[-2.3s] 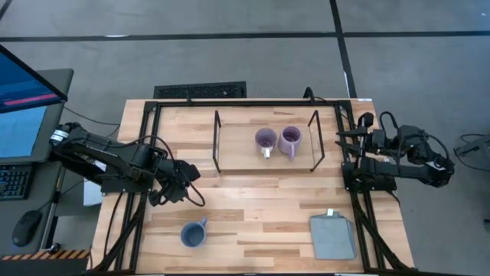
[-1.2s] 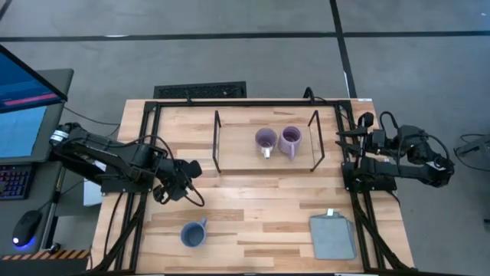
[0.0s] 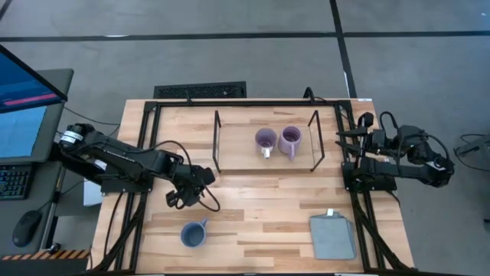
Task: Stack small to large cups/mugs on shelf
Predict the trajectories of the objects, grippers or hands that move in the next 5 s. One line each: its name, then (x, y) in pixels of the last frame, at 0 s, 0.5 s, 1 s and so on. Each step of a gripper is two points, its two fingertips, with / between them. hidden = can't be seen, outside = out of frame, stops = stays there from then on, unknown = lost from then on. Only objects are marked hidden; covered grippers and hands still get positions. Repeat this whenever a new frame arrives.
robot's left gripper: (205, 197)/(200, 199) (210, 189)/(201, 197) (211, 189)/(201, 195) (218, 182)/(209, 185) (215, 186)/(206, 189) (213, 195)/(202, 198) (214, 207)/(202, 208) (212, 214)/(200, 214) (213, 210)/(202, 209) (211, 218)/(200, 215) (212, 219)/(201, 216)

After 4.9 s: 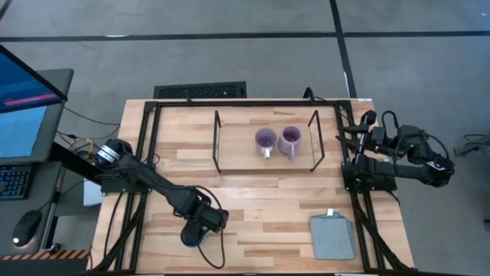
blue mug: (194, 233) (193, 233) (192, 233) (193, 235) (194, 237) (196, 240) (199, 242) (200, 242) (201, 242) (205, 242) (216, 234)

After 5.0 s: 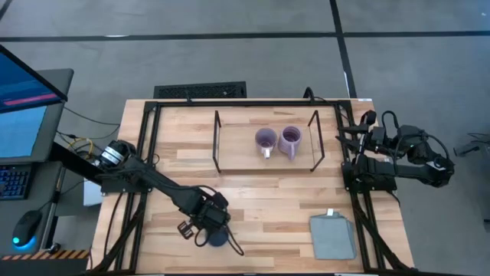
blue mug: (216, 234) (230, 215) (242, 200) (247, 196) (249, 194) (255, 192) (253, 190) (248, 185) (246, 180) stops
robot's left gripper: (209, 220)/(207, 222) (218, 210)/(216, 213) (227, 202)/(228, 205) (234, 197)/(235, 200) (237, 197)/(238, 199) (244, 197)/(245, 199) (243, 196)/(244, 198) (237, 190)/(238, 192) (236, 187)/(237, 189) (235, 187)/(238, 191) (237, 195)/(240, 199)

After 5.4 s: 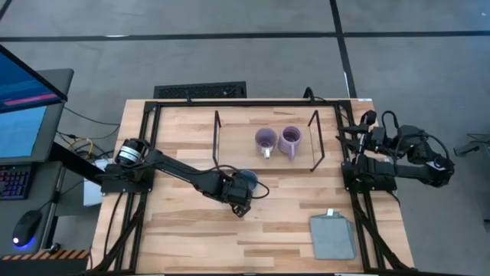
blue mug: (246, 182) (246, 183) (247, 183) (246, 181) (243, 170) (239, 153) (236, 142) (235, 138) (238, 140) stops
robot's left gripper: (237, 193)/(239, 196) (238, 191)/(239, 193) (239, 193)/(240, 194) (239, 193)/(240, 194) (239, 186)/(240, 187) (234, 165)/(236, 166) (231, 155)/(233, 155) (231, 151)/(233, 151) (235, 151)/(237, 152) stops

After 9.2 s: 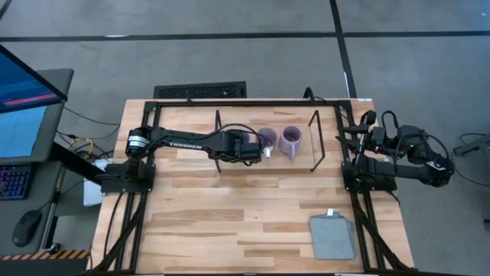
robot's left gripper: (238, 152)/(241, 152) (237, 152)/(242, 153) (239, 152)/(244, 152) (240, 152)/(244, 153) (240, 152)/(244, 153) (238, 152)/(246, 153) (236, 155)/(248, 157) (239, 156)/(252, 158) (237, 161)/(250, 163) (237, 173)/(250, 176) (244, 184)/(256, 188)

